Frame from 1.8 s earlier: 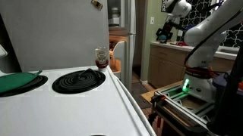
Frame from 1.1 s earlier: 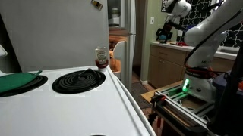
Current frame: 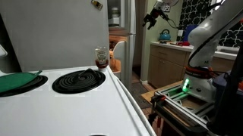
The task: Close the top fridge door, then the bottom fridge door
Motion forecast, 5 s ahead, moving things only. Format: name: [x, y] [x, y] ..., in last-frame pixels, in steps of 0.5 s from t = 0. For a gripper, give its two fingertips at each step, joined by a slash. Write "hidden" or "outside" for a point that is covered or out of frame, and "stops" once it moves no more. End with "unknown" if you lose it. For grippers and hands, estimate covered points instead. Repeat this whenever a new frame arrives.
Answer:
short white freezer door: [121, 16] [121, 16] [121, 16] [121, 16] [121, 16] [119, 16] [116, 16] [114, 16] stops
gripper: [148, 29]/[143, 27] [144, 26]/[141, 22] [138, 23]/[137, 18] [135, 21]/[135, 17] [132, 22]/[133, 17] [130, 20]/[131, 15] [128, 19]/[130, 13] [128, 19]/[131, 13] [129, 19]/[132, 13] [136, 27]/[137, 23] [137, 35]/[137, 30]

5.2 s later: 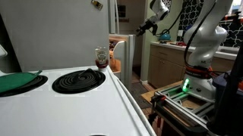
tall white fridge door: [121, 65] [121, 65] [121, 65] [120, 65] [117, 66] [115, 66] stops
gripper: [137, 36]/[137, 32] [136, 38]/[135, 33] [135, 38]/[134, 33] [134, 37]/[133, 32] [131, 35]/[132, 27] [131, 35]/[132, 27] [132, 34]/[133, 26] [134, 34]/[135, 27] [131, 36]/[133, 29] [125, 42]/[130, 38] [122, 42]/[126, 40]

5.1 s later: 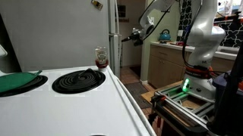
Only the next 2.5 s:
gripper: [122, 42]/[125, 40] [117, 41]/[121, 40] [114, 40]/[117, 40] [113, 40]/[116, 40] [117, 39]/[120, 38] [130, 35]/[133, 32]

